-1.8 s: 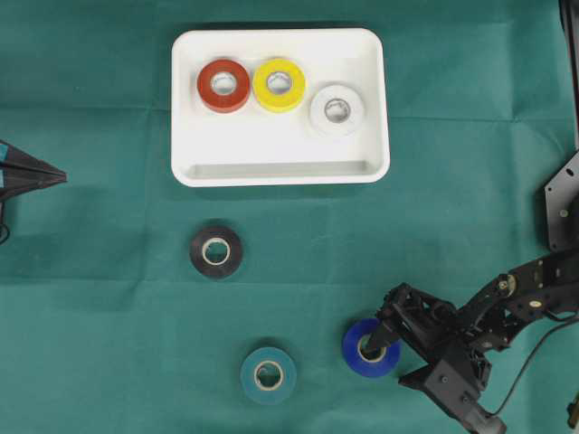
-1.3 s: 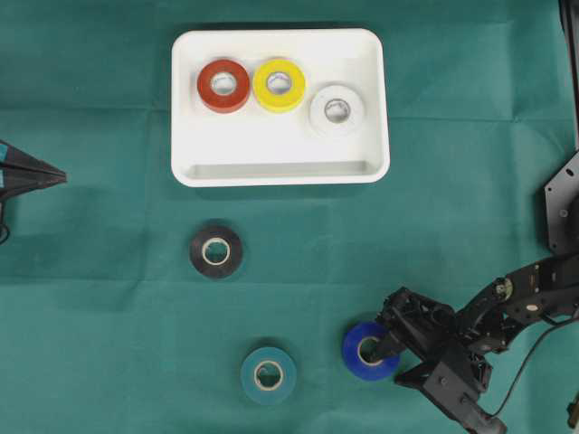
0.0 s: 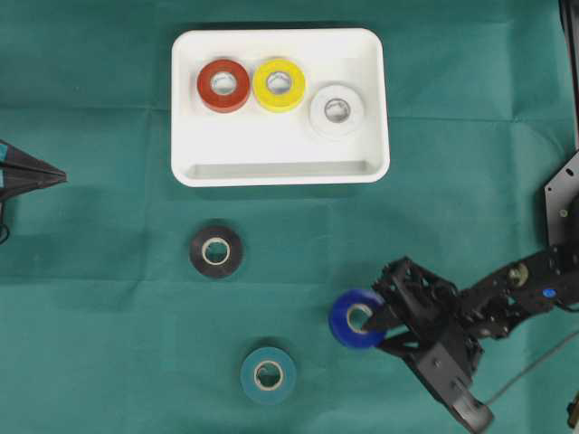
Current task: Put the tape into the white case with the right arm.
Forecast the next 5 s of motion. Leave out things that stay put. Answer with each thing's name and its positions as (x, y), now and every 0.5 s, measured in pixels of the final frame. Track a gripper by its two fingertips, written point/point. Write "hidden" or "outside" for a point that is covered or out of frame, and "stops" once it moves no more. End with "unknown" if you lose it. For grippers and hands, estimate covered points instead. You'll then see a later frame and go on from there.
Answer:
blue tape roll: (358, 318) (334, 251) (311, 184) (297, 135) (292, 136) stops
robot's right gripper: (380, 339)/(376, 333) (347, 283)/(344, 276) (320, 205)/(319, 198) (304, 154)/(304, 146) (299, 157)/(299, 150) (299, 173)/(299, 134) (334, 171)/(335, 133) (406, 183)/(407, 144) (438, 201)/(437, 162) (446, 244)/(437, 205) (468, 293)/(449, 257)

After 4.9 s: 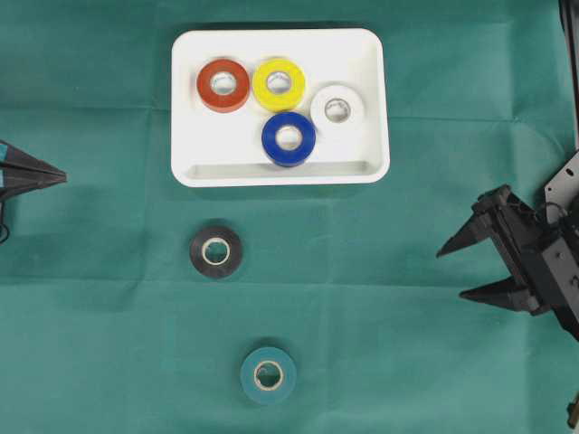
teal tape roll: (268, 375) (268, 375) (268, 375) (268, 375) (268, 375) (268, 375) (268, 375) (264, 366) (260, 356) (252, 315) (243, 247)
robot's right gripper: (466, 291)/(448, 255) (459, 297)/(440, 261) (386, 323)/(367, 287) (332, 365)/(311, 330) (307, 411)/(283, 379) (297, 411)/(273, 378) (290, 393)/(279, 377) (285, 387)/(281, 380) (281, 376)/(277, 370) (277, 352)/(274, 346) (258, 270)/(256, 263)

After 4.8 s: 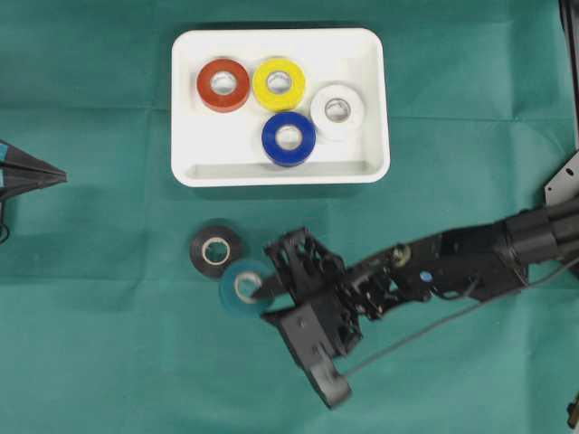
teal tape roll: (248, 288) (236, 192) (233, 137) (235, 141) (223, 144) stops
robot's right gripper: (266, 307)/(263, 300) (248, 211)/(247, 204) (244, 157)/(244, 150) (244, 157)/(244, 135) (248, 172)/(247, 123) (306, 182)/(305, 134) (383, 192)/(384, 144) (458, 197)/(461, 149) (475, 247)/(468, 202) (467, 244)/(462, 198) (397, 253)/(391, 208)

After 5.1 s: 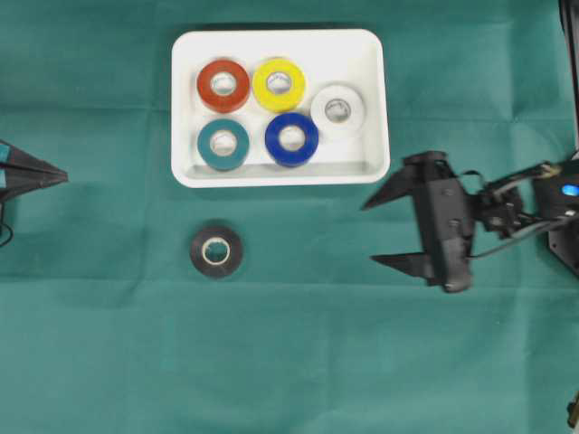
black tape roll: (215, 251) (215, 251) (215, 251) (215, 251) (215, 251) (216, 249) (212, 247) (208, 238) (208, 218) (212, 170) (256, 152)
robot's right gripper: (381, 255)/(376, 209) (302, 275)/(294, 230) (242, 291)/(234, 246) (227, 290)/(221, 245) (226, 288)/(221, 246) (224, 267)/(223, 257) (224, 269)/(223, 261) (218, 257)/(218, 250) (218, 245)/(218, 238) (218, 178)/(219, 172) (248, 164)/(249, 157)

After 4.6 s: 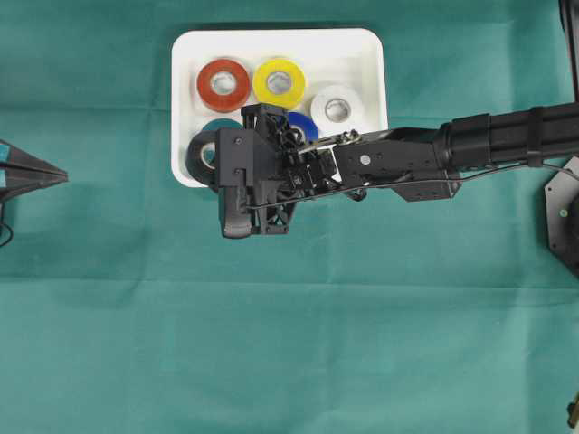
black tape roll: (214, 158) (268, 151) (322, 144) (337, 144) (342, 146) stops
robot's right gripper: (218, 176)/(219, 170) (261, 163)/(262, 157) (327, 164)/(328, 158) (341, 160)/(342, 154) (340, 178)/(348, 134) (356, 179)/(364, 132) (402, 182)/(411, 134) (459, 183)/(470, 137) (478, 182)/(489, 136) (478, 213)/(479, 164) (484, 241)/(477, 190)

